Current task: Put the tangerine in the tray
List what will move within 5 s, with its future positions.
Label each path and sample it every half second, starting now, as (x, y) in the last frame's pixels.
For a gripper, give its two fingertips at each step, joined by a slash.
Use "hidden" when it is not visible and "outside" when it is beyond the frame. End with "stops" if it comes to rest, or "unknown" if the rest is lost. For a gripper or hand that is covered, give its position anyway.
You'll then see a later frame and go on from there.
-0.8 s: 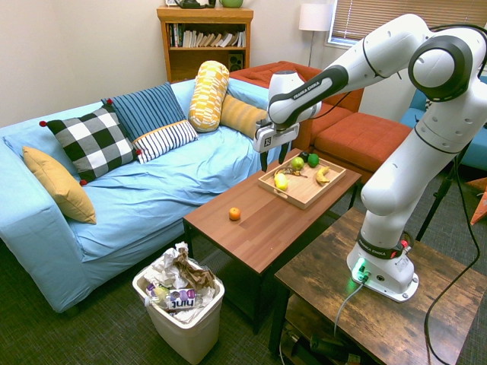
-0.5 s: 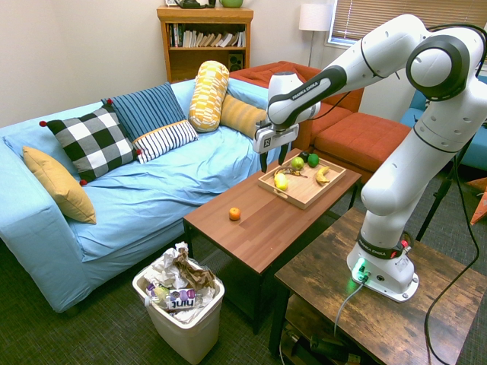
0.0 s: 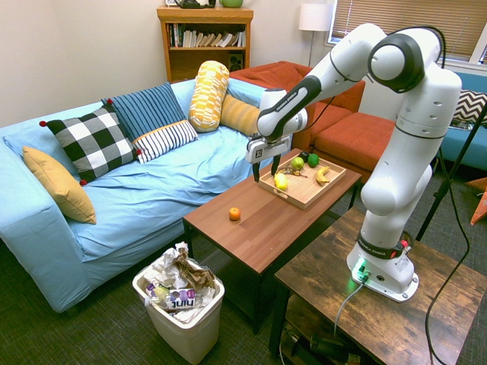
orange tangerine: (234, 214) (234, 214) (234, 214) (234, 214) (235, 214) (237, 209) (243, 201) (275, 180) (299, 171) (304, 178) (304, 182)
robot gripper: (256, 182)/(272, 175) (245, 196)/(260, 189) (233, 210)/(248, 202) (224, 217)/(240, 210) (228, 216)/(240, 210) (231, 210)/(240, 206) (238, 202)/(245, 199) (270, 181)/(279, 179) (294, 171)/(303, 169) (299, 177)/(308, 176) (299, 182)/(308, 180)

